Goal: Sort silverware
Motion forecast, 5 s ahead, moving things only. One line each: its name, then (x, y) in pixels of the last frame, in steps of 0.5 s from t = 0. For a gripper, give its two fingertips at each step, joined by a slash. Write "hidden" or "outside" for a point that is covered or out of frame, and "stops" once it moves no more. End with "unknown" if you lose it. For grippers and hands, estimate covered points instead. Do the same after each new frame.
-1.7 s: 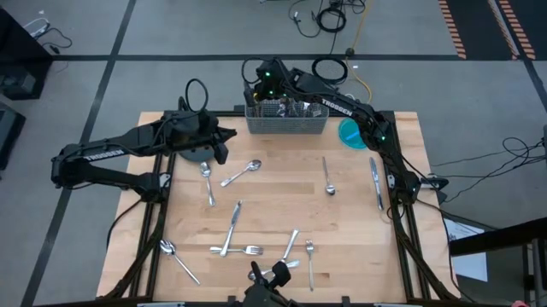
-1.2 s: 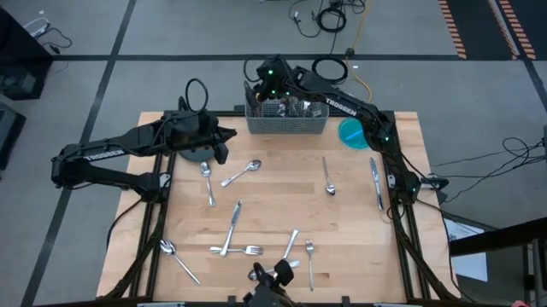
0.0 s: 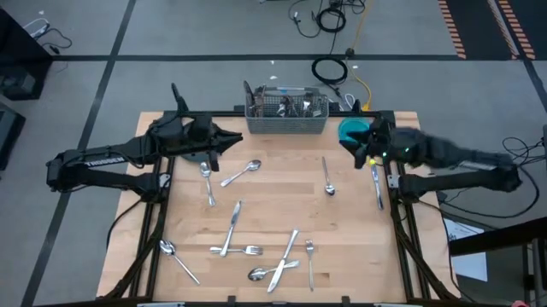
robot's left gripper: (242, 135)/(242, 137) (242, 140)/(242, 142) (242, 142)/(242, 144) (242, 143)/(242, 145) (242, 143)/(242, 145) (238, 140)/(238, 142) (226, 135)/(226, 137) (219, 132)/(219, 134) (219, 130)/(219, 132) stops
robot's right gripper: (339, 141)/(345, 134) (332, 166)/(340, 164) (328, 172)/(337, 168) (329, 182)/(336, 179) (327, 178)/(327, 178) (334, 120)/(334, 120) (308, 99)/(308, 99) (293, 107)/(293, 107) (291, 100)/(291, 100) (287, 106)/(287, 105) (288, 105)/(283, 96)

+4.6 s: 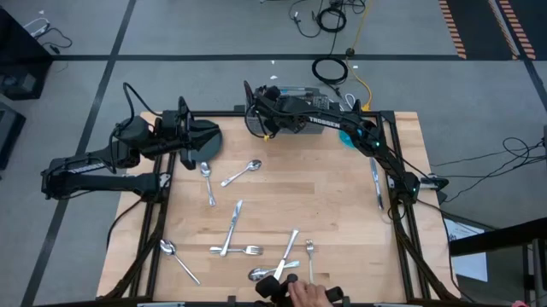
robot's right gripper: (287, 106)/(285, 105) (287, 102)/(282, 92) (308, 94)/(314, 82) (349, 152)/(360, 145) (369, 182)/(381, 183) (371, 180)/(380, 180) (381, 188)/(383, 188) (382, 188)/(382, 188) (369, 189)/(369, 189) (371, 181)/(371, 181) (371, 170)/(371, 170)

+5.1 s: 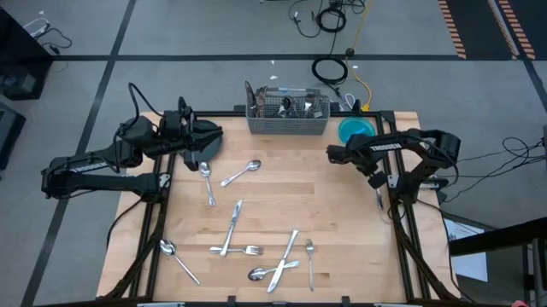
silver table knife: (376, 183) (376, 183) (370, 182) (363, 181) hidden hidden hidden hidden (311, 180) stops
robot's left gripper: (222, 129)/(222, 131) (222, 126)/(222, 128) (223, 126)/(223, 129) (222, 126)/(222, 128) (222, 125)/(222, 128) (223, 125)/(223, 127) (226, 126)/(227, 128) (255, 157)/(256, 159) (270, 163)/(270, 164) (276, 167)/(277, 168) (277, 165)/(278, 165)
robot's right gripper: (371, 169)/(371, 169) (382, 171)/(382, 171) (361, 167)/(361, 167) (356, 144)/(356, 144) (369, 177)/(369, 177) (349, 180)/(349, 180) (297, 169)/(297, 169) (328, 154)/(328, 154) (347, 177)/(347, 177) (335, 175)/(335, 175) (340, 174)/(340, 174)

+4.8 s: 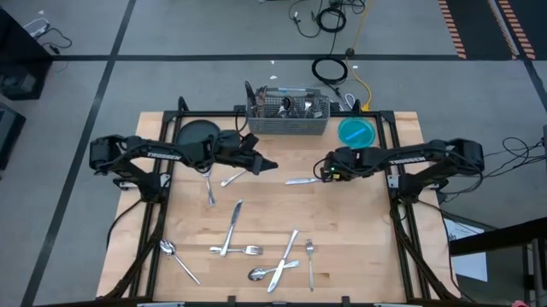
silver table knife: (311, 180) (310, 180) (310, 181) (308, 180) (306, 180) (304, 179) (303, 180) (301, 181) (300, 182) stops
robot's left gripper: (277, 165)/(278, 166) (277, 165)/(278, 165) (276, 164)/(277, 164) (274, 175)/(276, 175) (277, 183)/(282, 182) (270, 186)/(276, 185) (275, 187)/(281, 186) (277, 187)/(283, 187) (274, 189)/(280, 188) (272, 194)/(278, 194) (276, 198)/(281, 199)
robot's right gripper: (336, 174)/(336, 174) (341, 174)/(341, 174) (338, 178)/(338, 178) (334, 178)/(334, 178) (330, 177)/(330, 177) (328, 176)/(328, 176) (327, 175)/(327, 175) (325, 175)/(325, 175) stops

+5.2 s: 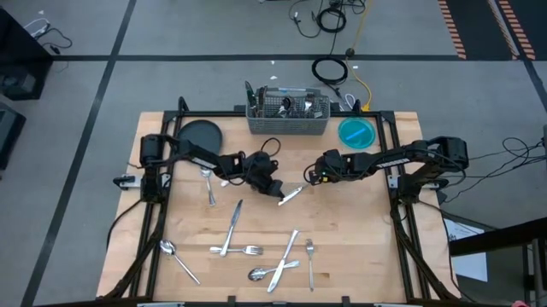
robot's left gripper: (279, 198)/(281, 199) (277, 200)/(278, 200) (275, 202)/(280, 203) (275, 203)/(280, 204) (275, 204)/(280, 205) (272, 204)/(277, 205) (274, 208)/(279, 210) (277, 205)/(279, 206) (269, 186)/(271, 186) (268, 195)/(272, 198) (267, 201)/(271, 205)
robot's right gripper: (323, 174)/(323, 174) (323, 175)/(323, 175) (320, 175)/(320, 175) (320, 175)/(320, 175) (316, 173)/(316, 173) (316, 173)/(316, 173) (316, 172)/(316, 172) (316, 173)/(316, 173) (317, 185)/(317, 185) stops

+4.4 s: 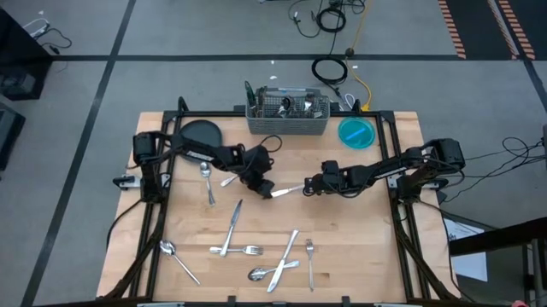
silver table knife: (295, 189) (294, 190) (292, 191) (290, 191) (287, 192) (287, 192) (287, 193) (285, 193) (284, 190) stops
robot's left gripper: (267, 195)/(271, 198) (267, 202)/(271, 206) (272, 204)/(273, 204) (268, 178)/(268, 178) (264, 160)/(264, 160) (259, 173)/(261, 174) (255, 185)/(259, 186) (255, 190)/(259, 190) (254, 193)/(258, 191) (251, 189)/(256, 187) (254, 188)/(259, 186)
robot's right gripper: (317, 186)/(317, 186) (317, 185)/(317, 185) (316, 184)/(316, 184) (315, 186)/(315, 186) (312, 180)/(312, 180) (317, 185)/(317, 185) (313, 189)/(313, 189) (313, 190)/(313, 190) (309, 192)/(309, 192) stops

